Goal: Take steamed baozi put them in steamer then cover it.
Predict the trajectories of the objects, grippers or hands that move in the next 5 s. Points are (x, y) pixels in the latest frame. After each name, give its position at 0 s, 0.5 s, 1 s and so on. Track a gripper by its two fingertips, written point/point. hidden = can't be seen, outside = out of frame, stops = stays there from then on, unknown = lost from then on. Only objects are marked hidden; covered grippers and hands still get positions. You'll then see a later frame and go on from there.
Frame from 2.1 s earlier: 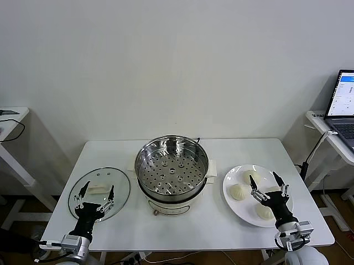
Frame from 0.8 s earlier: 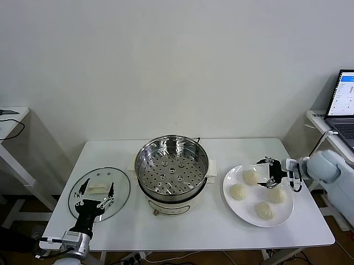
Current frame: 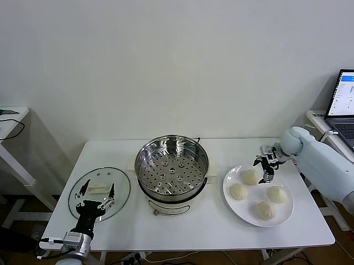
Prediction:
white baozi: (251, 177) (251, 177) (249, 177) (250, 172) (245, 151) (215, 138) (195, 143) (174, 149) (173, 153) stops
robot's left gripper: (88, 180)/(113, 183) (87, 181)/(112, 185) (88, 181)/(113, 185) (88, 181)/(114, 185) (86, 182)/(112, 187) (83, 182)/(108, 186) (83, 181)/(108, 185) (81, 182)/(107, 186) (80, 183)/(106, 187) (83, 184)/(109, 188) (85, 185)/(110, 189)
robot's right gripper: (255, 166)/(260, 184) (253, 169)/(258, 186) (252, 170)/(257, 185) (254, 163)/(260, 178) (234, 136)/(248, 149) (192, 134)/(211, 139) (173, 143)/(191, 145) (167, 149)/(184, 151) (165, 149)/(185, 152) (193, 130)/(212, 140) (236, 154)/(248, 172)

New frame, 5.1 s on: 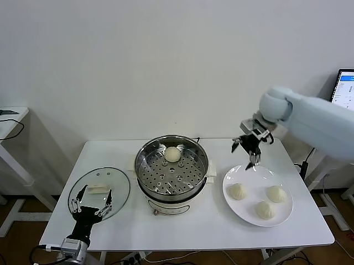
white baozi: (238, 192) (238, 192) (238, 192) (238, 192) (238, 192) (242, 177) (215, 172) (187, 168) (159, 163) (153, 168) (152, 168)
robot's left gripper: (85, 185)/(111, 189) (87, 186)/(112, 190) (87, 186)/(113, 191) (87, 185)/(112, 190) (88, 186)/(113, 190) (87, 185)/(112, 190) (84, 183)/(110, 188) (78, 182)/(104, 186) (75, 183)/(101, 187) (76, 184)/(102, 188) (79, 185)/(105, 189)
robot's right gripper: (239, 160)/(250, 178) (242, 175)/(249, 193) (242, 182)/(248, 200) (240, 184)/(245, 202) (242, 184)/(246, 200) (242, 165)/(247, 181) (216, 149)/(222, 167) (180, 153)/(185, 170) (160, 156)/(164, 171) (155, 157)/(159, 175) (186, 144)/(191, 163)

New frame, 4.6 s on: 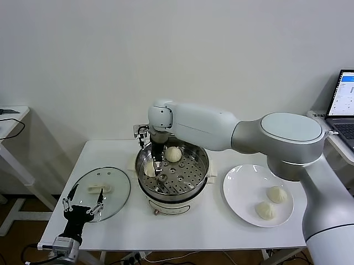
white baozi: (265, 210) (265, 210) (265, 210) (265, 210) (265, 210) (265, 210) (265, 208) (258, 188) (233, 150) (199, 143) (179, 161)
robot's left gripper: (76, 184)/(102, 188) (80, 185)/(106, 189) (83, 186)/(108, 190) (83, 186)/(109, 191) (84, 187)/(109, 191) (83, 187)/(108, 191) (83, 187)/(108, 191) (82, 186)/(108, 191) (81, 185)/(107, 190) (79, 185)/(105, 189) (79, 185)/(104, 189)
robot's right gripper: (157, 156)/(161, 174) (198, 144)/(203, 163) (245, 167)/(250, 187) (263, 188)/(269, 208) (268, 197)/(275, 217) (265, 201)/(272, 220) (265, 202)/(271, 218) (256, 176)/(262, 192) (226, 137)/(238, 151) (187, 139)/(205, 146) (171, 163)/(189, 165)

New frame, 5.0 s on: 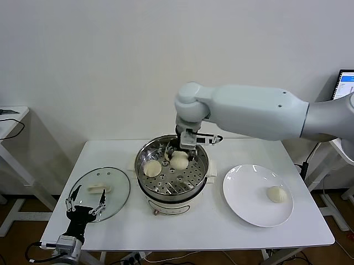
white baozi: (179, 161) (174, 174) (170, 183) stops
white baozi: (277, 194) (277, 194) (277, 194) (277, 194) (277, 194) (277, 194) (277, 194) (277, 194) (276, 194) (265, 185) (253, 172)
robot's right gripper: (171, 163)/(189, 165) (164, 178)/(183, 177) (163, 184)/(182, 183) (170, 171)/(193, 174) (228, 152)/(246, 168) (271, 170)/(282, 189) (283, 180)/(290, 199) (279, 184)/(285, 203) (277, 187)/(283, 205) (278, 187)/(283, 203) (272, 174)/(276, 190)

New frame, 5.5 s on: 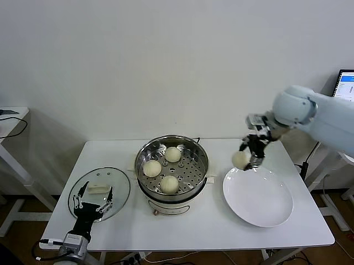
white baozi: (241, 160) (208, 155) (190, 159) (187, 165) (189, 170) stops
robot's left gripper: (87, 181)/(112, 187) (83, 181)/(108, 186) (80, 181)/(105, 186) (79, 182)/(104, 186) (79, 182)/(104, 186) (79, 181)/(104, 186) (77, 176)/(103, 180) (79, 171)/(105, 176) (80, 173)/(106, 178) (77, 179)/(101, 187) (87, 183)/(98, 195)
robot's right gripper: (239, 152)/(243, 170) (208, 147)/(212, 164) (189, 152)/(193, 168) (189, 158)/(193, 174) (190, 161)/(195, 178) (196, 149)/(200, 168) (206, 124)/(203, 144) (240, 96)/(223, 110) (261, 129)/(239, 134) (267, 163)/(245, 162) (268, 176)/(246, 172)

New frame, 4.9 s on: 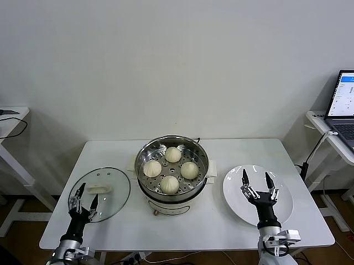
glass lid with white handle: (100, 194) (100, 194) (100, 194) (100, 194) (98, 194) (90, 186) (77, 168) (120, 165) (152, 163) (168, 163) (173, 163)
robot's left gripper: (84, 183)/(98, 194) (94, 183)/(100, 195) (94, 176)/(99, 187) (96, 171)/(101, 182) (99, 174)/(100, 179) (90, 170)/(91, 171) (74, 147)/(76, 149) (117, 141)/(118, 144) (153, 139)/(153, 141) (168, 138)/(169, 141) (174, 139)/(175, 142)
robot's right gripper: (267, 174)/(246, 171) (268, 179)/(247, 175) (270, 181)/(248, 177) (269, 183)/(248, 179) (268, 184)/(247, 180) (268, 182)/(247, 179) (270, 182)/(248, 178) (274, 183)/(252, 179) (275, 186)/(254, 181) stops

